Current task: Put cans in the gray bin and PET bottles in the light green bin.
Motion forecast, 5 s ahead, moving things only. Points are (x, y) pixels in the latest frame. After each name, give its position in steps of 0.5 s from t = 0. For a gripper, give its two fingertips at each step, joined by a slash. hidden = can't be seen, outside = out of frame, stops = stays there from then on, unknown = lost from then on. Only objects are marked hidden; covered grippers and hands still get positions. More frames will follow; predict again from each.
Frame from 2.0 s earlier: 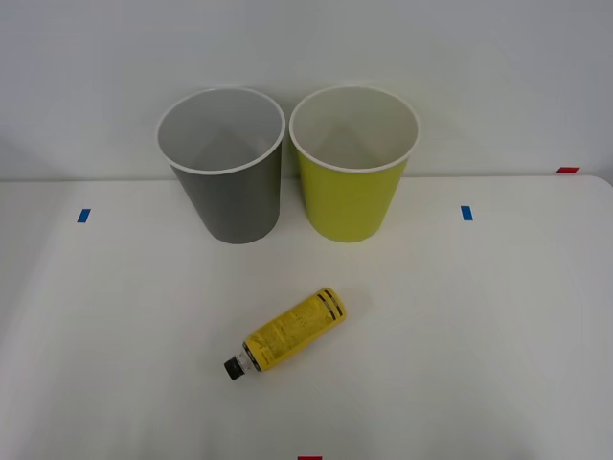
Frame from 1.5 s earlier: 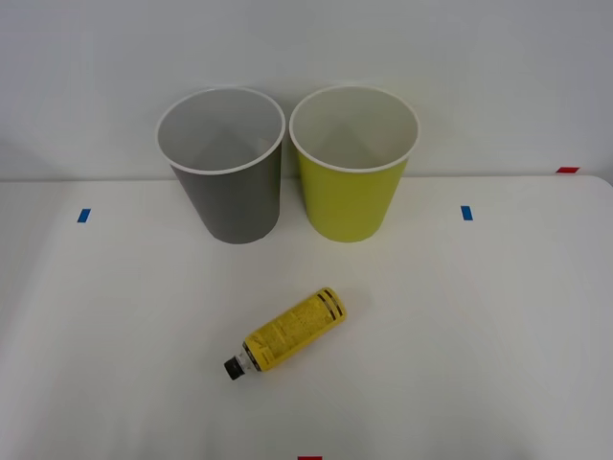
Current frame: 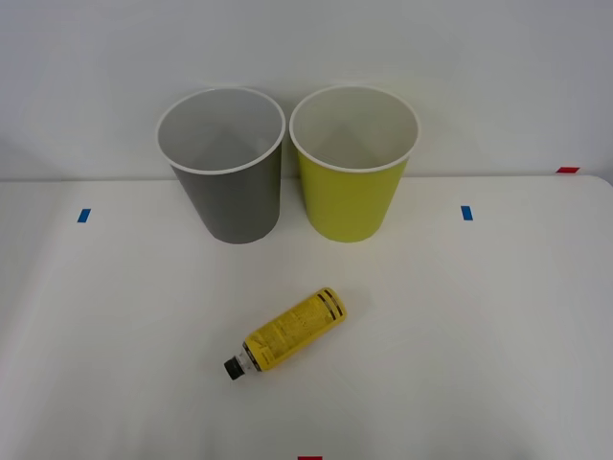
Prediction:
robot's left gripper: outside (100, 449)/(10, 450) (133, 408)/(61, 385) (144, 387)/(79, 355) (154, 361)/(97, 319) (160, 355)/(117, 298) (195, 330)/(159, 271) (230, 318)/(202, 255) (262, 329)/(236, 266) (302, 333)/(278, 268) (328, 339)/(304, 277)

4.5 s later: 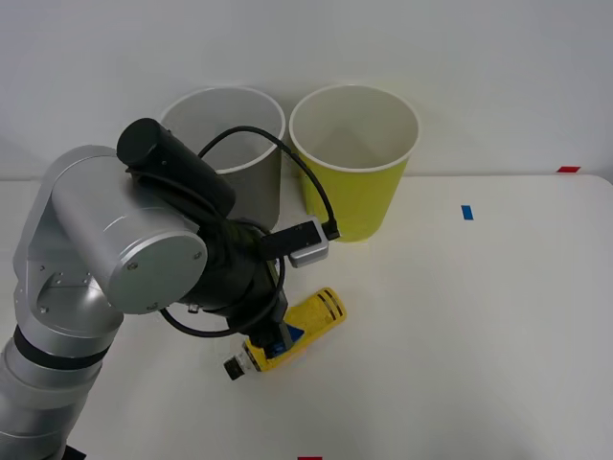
robot's left gripper: (300, 332)/(276, 267) (328, 339)/(303, 277) (331, 341)/(307, 279) (339, 346)/(311, 285) (339, 345)/(313, 287) (328, 348)/(302, 292) (328, 350)/(301, 295) (326, 351)/(298, 298) (327, 351)/(297, 300) (329, 352)/(297, 304) (328, 346)/(295, 299)

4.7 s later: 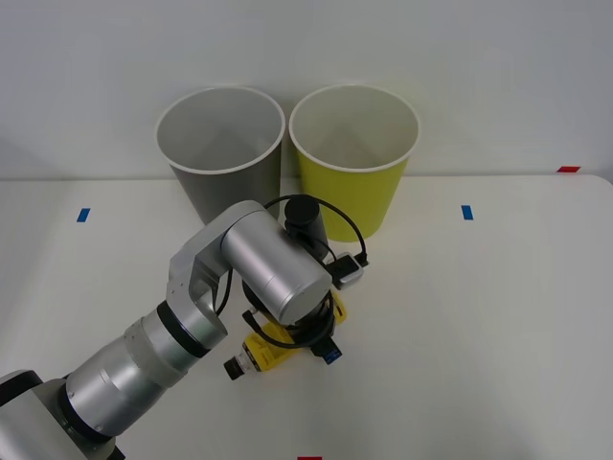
yellow PET bottle with black cap: (289, 332) (289, 332) (285, 325) (277, 310) (269, 295) (253, 275) (239, 245) (242, 179) (254, 91) (294, 27) (337, 1)
robot's left gripper: (327, 348)/(295, 300) (325, 341)/(297, 302) (315, 325)/(310, 318) (318, 320)/(313, 313) (305, 295)/(300, 287) (288, 268)/(282, 260) (271, 228)/(264, 220) (271, 179)/(263, 170) (283, 69)/(273, 61) outside outside

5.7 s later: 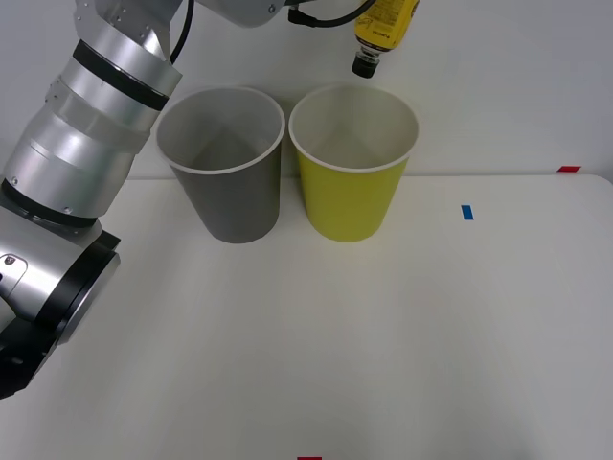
yellow PET bottle with black cap: (392, 0) (394, 13) (388, 20) (388, 24) (389, 27) (376, 86) (361, 154) (357, 174) stops
robot's left gripper: outside outside outside outside outside outside outside outside (421, 2)/outside (332, 63)/(264, 26) (238, 103)/(166, 71)

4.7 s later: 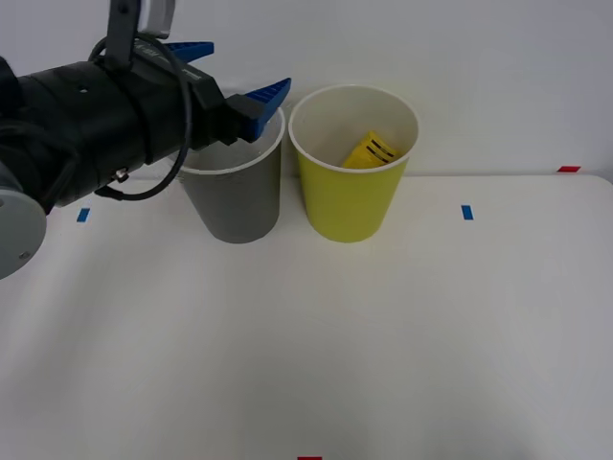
robot's left gripper: (286, 85)/(217, 50) (206, 130)/(133, 100) (163, 166)/(89, 147) (130, 211)/(54, 202) (135, 283)/(63, 277) (128, 331)/(53, 321) (132, 403)/(55, 396) (132, 416)/(55, 409) (122, 442)/(40, 436) (118, 454)/(33, 450) (118, 454)/(33, 450)

